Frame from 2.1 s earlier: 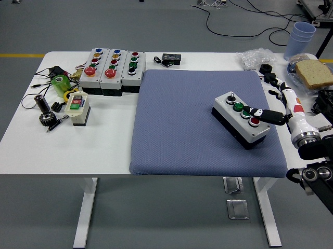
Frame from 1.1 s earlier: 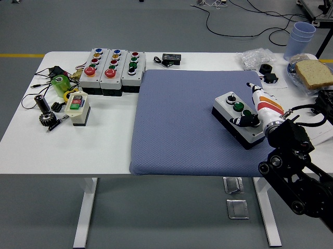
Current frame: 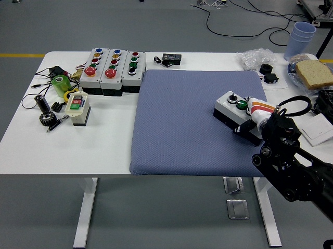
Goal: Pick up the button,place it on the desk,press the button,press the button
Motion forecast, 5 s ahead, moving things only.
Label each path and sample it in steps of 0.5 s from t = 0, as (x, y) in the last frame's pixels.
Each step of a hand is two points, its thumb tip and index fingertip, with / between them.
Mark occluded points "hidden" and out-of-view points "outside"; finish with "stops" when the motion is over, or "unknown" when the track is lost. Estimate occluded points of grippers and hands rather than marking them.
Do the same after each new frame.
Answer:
grey four-button control box: (245, 118) (231, 115) (201, 126) (198, 134) (194, 132) stops
white and black robot hand: (234, 132)/(245, 99) (225, 131)/(231, 94) (204, 143)/(191, 107) (198, 152)/(186, 115) (197, 148)/(182, 110) (198, 147)/(181, 109) (194, 133)/(184, 93) (207, 120)/(204, 95) (207, 133)/(207, 121) (211, 136)/(211, 124) (210, 138)/(211, 123)

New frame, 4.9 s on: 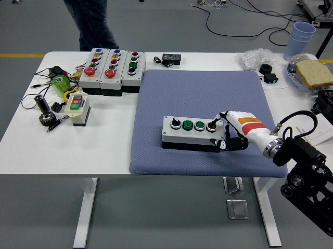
white and black robot hand: (211, 140)/(211, 125) (207, 131)/(209, 115) (200, 139)/(201, 122) (199, 140)/(199, 124) (200, 136)/(202, 121) (201, 134)/(203, 119) (202, 132)/(205, 117) (211, 113)/(216, 96) (241, 90)/(247, 76) (269, 90)/(266, 88) (273, 93)/(267, 93)

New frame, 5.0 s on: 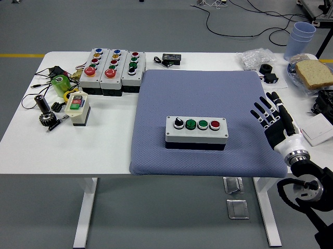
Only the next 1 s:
white and black robot hand: (273, 93)/(267, 93) (281, 102)/(269, 87) (284, 101)/(269, 88)

